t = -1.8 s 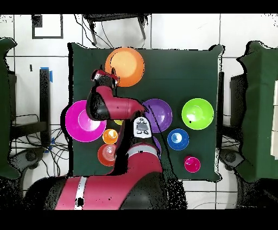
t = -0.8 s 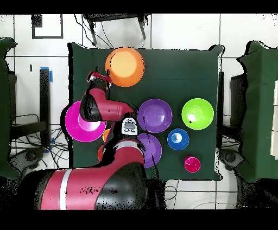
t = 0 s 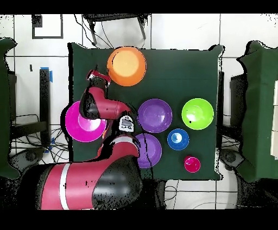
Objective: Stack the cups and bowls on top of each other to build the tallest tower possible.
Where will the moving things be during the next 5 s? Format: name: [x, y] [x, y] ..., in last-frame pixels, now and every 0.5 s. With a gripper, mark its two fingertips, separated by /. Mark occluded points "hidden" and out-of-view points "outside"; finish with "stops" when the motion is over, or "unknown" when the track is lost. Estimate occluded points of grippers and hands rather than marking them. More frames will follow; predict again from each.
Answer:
gripper: [99, 64]/[106, 68] [97, 63]/[105, 67] [98, 55]/[105, 59] [102, 47]/[110, 51] [107, 48]/[115, 52] [109, 49]/[117, 52] [113, 46]/[121, 49] [114, 43]/[123, 46] [107, 49]/[115, 52] [102, 55]/[110, 58] [103, 61]/[111, 64]

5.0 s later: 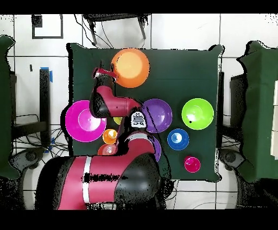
large orange bowl: [130, 68] [136, 68] [139, 68] stops
gripper: [103, 61]/[111, 64] [106, 67]/[114, 70] [111, 64]/[118, 67] [107, 63]/[115, 66] [100, 76]/[107, 81] [101, 94]/[106, 100] [104, 99]/[108, 105] [106, 95]/[110, 102] [101, 94]/[105, 101] [96, 90]/[100, 97] [102, 92]/[106, 100]

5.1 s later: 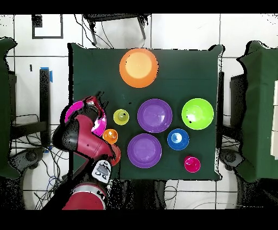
gripper: [103, 93]/[106, 100] [105, 96]/[107, 103] [107, 100]/[107, 107] [104, 103]/[102, 110] [100, 98]/[99, 106] [97, 99]/[97, 107] [96, 101]/[97, 109] [98, 101]/[99, 109] [101, 99]/[100, 107] [97, 98]/[96, 105] [89, 103]/[87, 106]

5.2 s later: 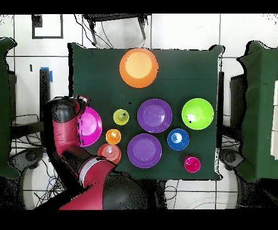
large magenta bowl: [82, 126] [79, 128] [77, 127] [77, 124] [80, 121] [84, 119] [88, 116] stops
gripper: [87, 106]/[87, 106] [85, 110]/[85, 110] [81, 107]/[81, 107] [79, 104]/[79, 104] [85, 100]/[85, 100] [90, 99]/[90, 99] [95, 96]/[95, 96] [95, 94]/[95, 94] [95, 90]/[96, 95] [96, 91]/[97, 99] [94, 93]/[95, 100]

